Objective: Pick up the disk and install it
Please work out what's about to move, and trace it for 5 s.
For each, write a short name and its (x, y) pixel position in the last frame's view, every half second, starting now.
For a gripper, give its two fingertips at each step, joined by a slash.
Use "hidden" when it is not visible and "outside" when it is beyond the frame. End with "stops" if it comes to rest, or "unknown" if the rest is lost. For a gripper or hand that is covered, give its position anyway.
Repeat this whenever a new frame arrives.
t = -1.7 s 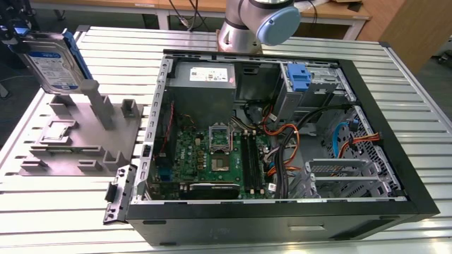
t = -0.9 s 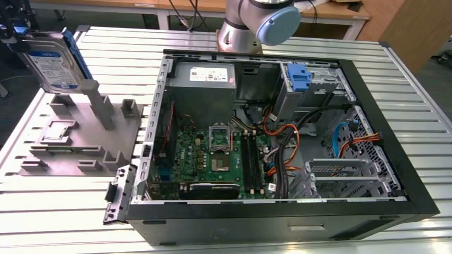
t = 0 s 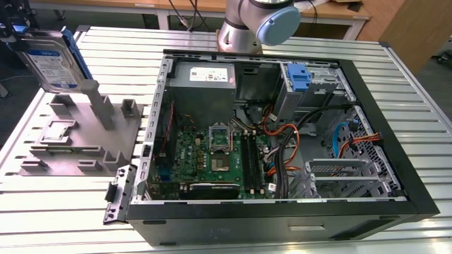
hard disk in blue caddy: (54, 61) (54, 60) (54, 59) (54, 59) (53, 58) (53, 57) (52, 55) (52, 54) stops
gripper: (31, 42)/(24, 51) (31, 42)/(24, 50) (31, 41)/(24, 50) (30, 41)/(23, 49) (29, 39)/(22, 48) (29, 38)/(21, 47) (27, 36)/(20, 45) (26, 35)/(19, 43) stops

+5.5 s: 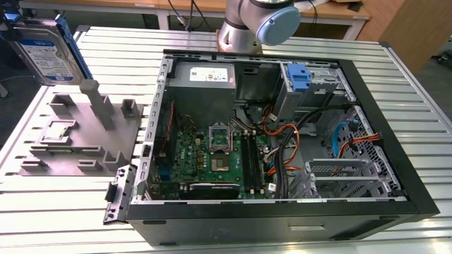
gripper: (25, 32)/(17, 41) (24, 31)/(17, 40) (24, 31)/(16, 39) (24, 30)/(16, 39) (23, 30)/(16, 38) (23, 29)/(15, 38) (22, 28)/(15, 37) (21, 26)/(13, 35) stops

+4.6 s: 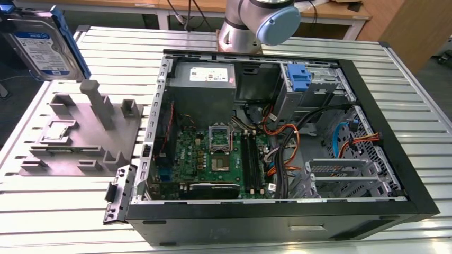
hard disk in blue caddy: (47, 44) (47, 43) (46, 43) (46, 41) (45, 40) (44, 38) (43, 37) stops
gripper: (20, 24)/(12, 33) (19, 23)/(11, 32) (19, 23)/(11, 31) (18, 21)/(9, 29) (17, 20)/(9, 28) (16, 19)/(8, 27) (15, 17)/(6, 25) (13, 14)/(5, 22) stops

